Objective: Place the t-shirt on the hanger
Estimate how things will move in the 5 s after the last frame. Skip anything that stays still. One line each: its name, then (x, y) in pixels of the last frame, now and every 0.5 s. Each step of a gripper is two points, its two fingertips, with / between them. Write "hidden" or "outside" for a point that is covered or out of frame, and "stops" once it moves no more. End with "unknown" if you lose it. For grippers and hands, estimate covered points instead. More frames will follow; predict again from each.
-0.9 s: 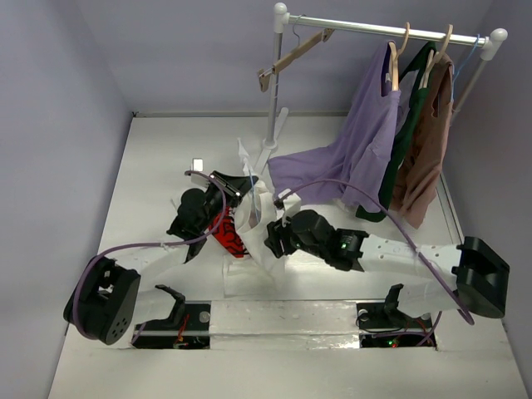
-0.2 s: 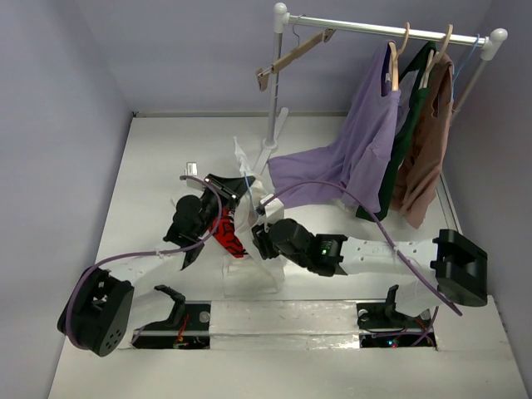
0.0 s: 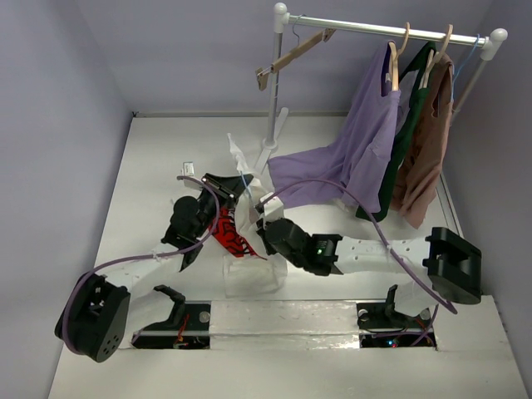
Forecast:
white t-shirt with red print: (249, 234) (252, 232) (254, 230) (255, 228) (255, 226) (254, 226) (255, 227) (258, 228) (266, 227) (275, 227) (286, 228)
blue wire hanger: (251, 199) (258, 199) (265, 199) (268, 199) (272, 201) (277, 204) (279, 205) (284, 203) (294, 198) (303, 192) (308, 188)
robot's left gripper: (251, 176)/(251, 175) (239, 175)/(248, 165) (225, 165)/(235, 157) (224, 163)/(234, 155) (211, 155)/(223, 143) (218, 146)/(229, 131) (230, 137)/(231, 136) (208, 153)/(212, 149) (212, 163)/(224, 164) (222, 156)/(235, 159) (259, 173)/(271, 182)
robot's right gripper: (260, 231)/(261, 231) (271, 229)/(271, 229) (281, 233)/(281, 233) (285, 233)/(285, 233) (290, 233)/(290, 233) (291, 236)/(291, 236) (291, 236)/(291, 236) (297, 235)/(297, 235) (307, 220)/(307, 220) (317, 230)/(317, 230) (325, 216)/(325, 216)

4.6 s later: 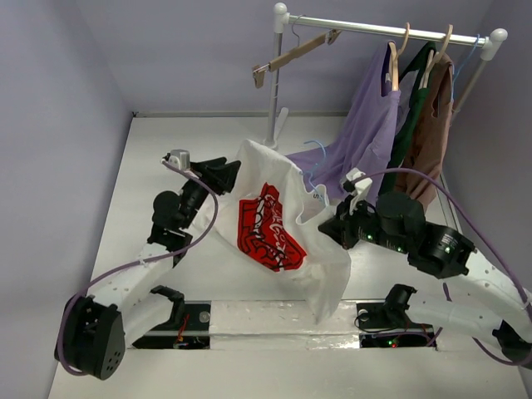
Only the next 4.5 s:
white t-shirt with red print: (277, 228) (289, 228) (299, 228) (303, 205) (321, 160) (315, 150) stops
blue wire hanger: (304, 190) (309, 187) (317, 183) (337, 147) (372, 86) (358, 66) (363, 63) (352, 73) stops
robot's left gripper: (226, 157)/(239, 161) (261, 174)/(274, 182) (250, 171)/(264, 179) (238, 178)/(262, 189) (232, 188)/(257, 198) (232, 190)/(256, 200) (232, 190)/(257, 200) (231, 190)/(256, 199) (228, 192)/(254, 196) (202, 198)/(227, 196)
robot's right gripper: (319, 226)/(319, 226) (328, 220)/(328, 220) (329, 212)/(329, 212) (345, 176)/(345, 176) (371, 125)/(371, 125) (364, 101)/(364, 101) (369, 98)/(369, 98) (349, 101)/(381, 100) (374, 146)/(405, 146) (380, 223)/(399, 209)

